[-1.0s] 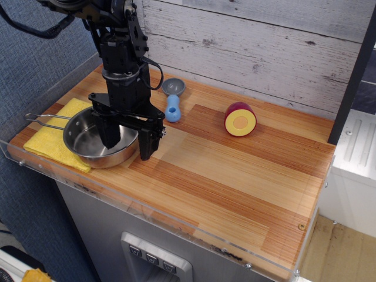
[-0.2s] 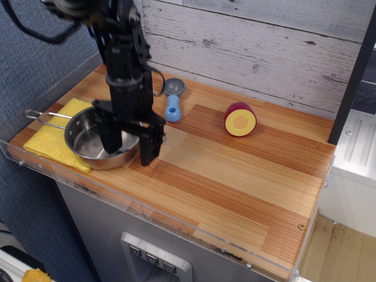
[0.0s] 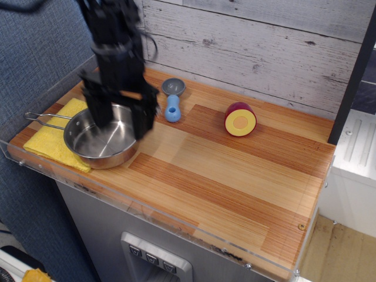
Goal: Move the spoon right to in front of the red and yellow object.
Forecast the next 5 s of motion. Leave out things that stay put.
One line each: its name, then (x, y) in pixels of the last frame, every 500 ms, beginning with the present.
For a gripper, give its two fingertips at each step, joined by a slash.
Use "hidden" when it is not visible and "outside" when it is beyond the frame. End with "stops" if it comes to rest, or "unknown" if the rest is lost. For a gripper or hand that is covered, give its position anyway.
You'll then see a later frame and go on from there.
blue-handled grey spoon: (173, 100) (174, 100) (175, 99) (175, 99) (175, 99) (175, 99) (176, 99) (176, 104) (171, 110) (181, 113) (243, 152)
steel pan with wire handle: (99, 136) (104, 132) (112, 125) (115, 122) (115, 122) (115, 122) (115, 122) (115, 122) (115, 122) (110, 126) (110, 125)
folded yellow cloth: (67, 135) (70, 133) (76, 130) (79, 130) (79, 130) (79, 130) (79, 130) (79, 130) (79, 130) (74, 130) (74, 130)
black robot gripper: (102, 127)/(140, 139) (105, 115)/(143, 125) (124, 119)/(160, 127) (128, 95)/(166, 101) (128, 77)/(168, 82) (160, 91)/(197, 98) (163, 103)/(199, 112) (161, 111)/(193, 118) (162, 118)/(177, 120) (170, 120)/(189, 124) (231, 155)/(251, 160)

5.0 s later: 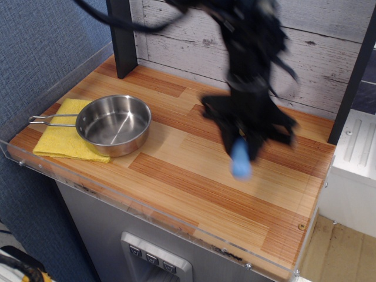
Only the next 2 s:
blue-handled grey spoon: (243, 152) (270, 196) (231, 175) (221, 175) (231, 175)
black robot gripper: (231, 155)/(251, 160) (255, 201)/(276, 209) (217, 180)/(237, 187) (199, 174)/(227, 183) (199, 150)/(244, 166)

